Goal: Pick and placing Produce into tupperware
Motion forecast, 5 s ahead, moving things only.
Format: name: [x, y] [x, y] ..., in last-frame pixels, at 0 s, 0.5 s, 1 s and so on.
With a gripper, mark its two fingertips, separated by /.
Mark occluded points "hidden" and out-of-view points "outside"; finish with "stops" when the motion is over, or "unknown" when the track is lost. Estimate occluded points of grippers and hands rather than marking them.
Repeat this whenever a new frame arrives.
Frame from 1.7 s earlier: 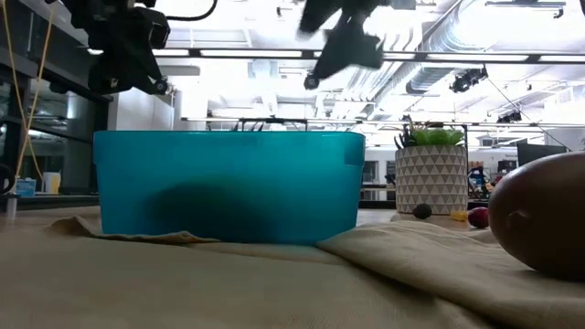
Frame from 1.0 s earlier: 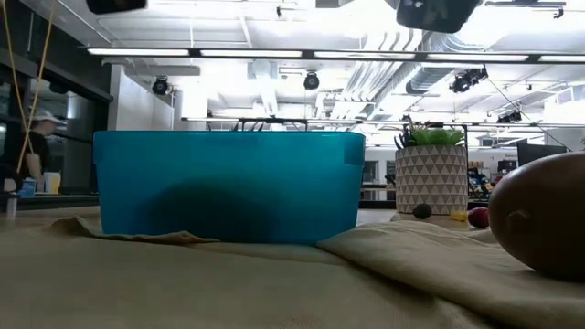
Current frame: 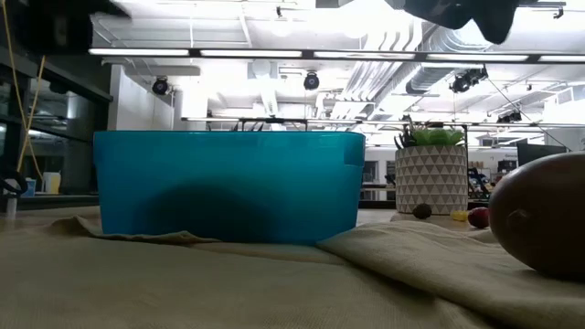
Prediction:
brown potato: [559, 216] [559, 216] [559, 216] [560, 216] [563, 216] [564, 216] [564, 216] [559, 216] [555, 215] [473, 157] [370, 84]
robot's left gripper: [140, 29]/[145, 4] [161, 100]/[171, 91] [175, 136]/[184, 130] [174, 154]/[183, 149] [175, 153]/[184, 148] [175, 153]/[184, 148] [175, 153]/[184, 148] [175, 153]/[184, 148] [174, 153]/[183, 148] [174, 153]/[183, 147] [155, 156]/[164, 150]
robot's right gripper: outside/[506, 37] outside/[519, 75] outside/[490, 40] outside/[518, 133] outside/[537, 184] outside/[509, 192] outside/[510, 219] outside/[532, 230] outside/[535, 230] [481, 44]/[411, 109] [375, 11]/[350, 73]

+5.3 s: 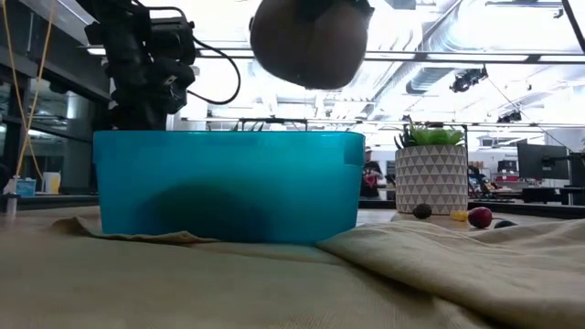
brown potato: [309, 40] [276, 57] [243, 73] [223, 104] [215, 129] [213, 128] hidden hidden hidden hidden hidden
robot's left gripper: [153, 155]/[162, 148] [153, 154]/[162, 148] [157, 154]/[166, 147] [162, 153]/[171, 146] [162, 153]/[171, 146] [162, 152]/[171, 146] [163, 152]/[171, 146] [162, 152]/[171, 146] [165, 152]/[171, 146] [190, 143]/[195, 137] [205, 98]/[218, 87]
robot's right gripper: [308, 22]/[307, 72] [256, 56]/[271, 90] [226, 66]/[246, 95] [208, 102]/[229, 122] [200, 130]/[221, 146] [200, 128]/[221, 146] [197, 123]/[222, 148] [199, 102]/[225, 131] [243, 74]/[267, 98] [321, 56]/[342, 64] [355, 65]/[371, 63]

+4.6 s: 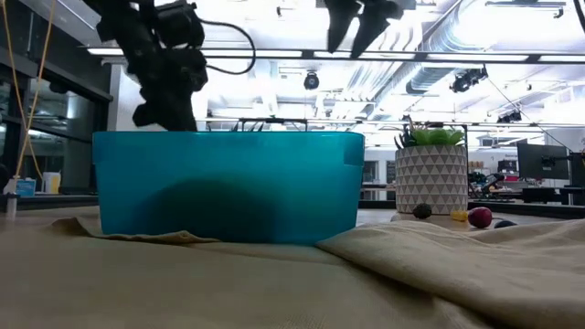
robot's left gripper: [190, 139]/[196, 133] [207, 95]/[222, 85] [212, 117]/[229, 113] [205, 141]/[225, 140] [200, 147]/[229, 147] [203, 155]/[228, 155] [201, 171]/[227, 173] [188, 184]/[215, 186] [200, 187]/[225, 188] stops
robot's right gripper: [331, 55]/[352, 61] [358, 64]/[373, 63] [394, 50]/[399, 61] [416, 52]/[415, 65] [416, 51]/[415, 65] [412, 50]/[413, 64] [411, 49]/[413, 64] [411, 49]/[413, 64] [406, 46]/[409, 61] stops

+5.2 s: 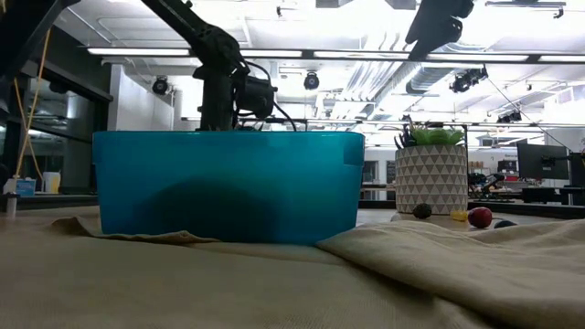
robot's left gripper: [203, 187]/[223, 187] [204, 187]/[223, 187] [202, 193]/[222, 193] [203, 194]/[222, 193] [205, 194]/[221, 193] [205, 194]/[221, 193] [206, 194]/[220, 193] [217, 182]/[230, 180] [229, 164]/[242, 162] [224, 165]/[242, 162] [220, 180]/[240, 179]

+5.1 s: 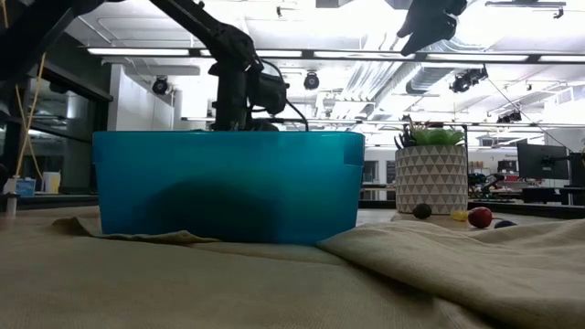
tan ginger root: hidden hidden hidden hidden hidden hidden [259, 89] [270, 63] [266, 33] [256, 14] [250, 8]
robot's left gripper: [217, 181]/[237, 181] [216, 190]/[235, 190] [217, 190]/[233, 190] [217, 190]/[233, 190] [212, 186]/[226, 185] [241, 141]/[254, 138] [251, 97]/[264, 89] [269, 67]/[281, 52] [267, 40]/[280, 19] [257, 20]/outside [255, 13]/outside
robot's right gripper: [397, 39]/[401, 56] [397, 39]/[401, 56] [398, 39]/[401, 56] [398, 39]/[401, 56] [398, 39]/[401, 56] [398, 39]/[401, 56] [398, 40]/[401, 56] [401, 42]/[404, 58] [428, 52]/[427, 69] [442, 41]/[439, 62] [434, 25]/[438, 51]

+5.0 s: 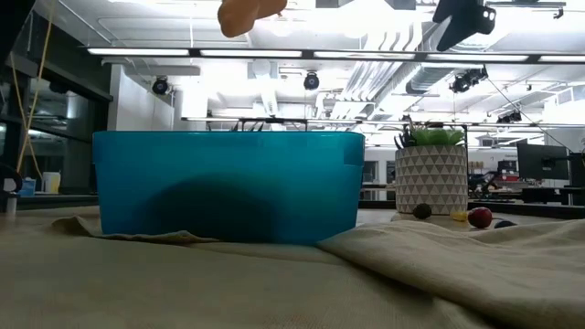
tan ginger root: [250, 8] [251, 9] [254, 15] [255, 62] [257, 109] [263, 121] [269, 123] [270, 122] hidden hidden hidden
robot's left gripper: [255, 13]/outside [255, 9]/outside [261, 19]/outside [242, 93]/[240, 80] [263, 121]/[264, 108] [262, 132]/[264, 119] [273, 131]/[277, 117] [274, 133]/[280, 116] [269, 118]/[274, 92] [281, 21]/outside [248, 5]/outside
robot's right gripper: [434, 25]/[438, 51] [439, 9]/[447, 39] [438, 8]/[447, 37] [438, 8]/[447, 37] [438, 8]/[447, 37] [436, 9]/[446, 38] [436, 9]/[446, 38] [436, 9]/[446, 38] [435, 10]/[445, 38] [421, 33]/[433, 58] [382, 58]/[393, 82]

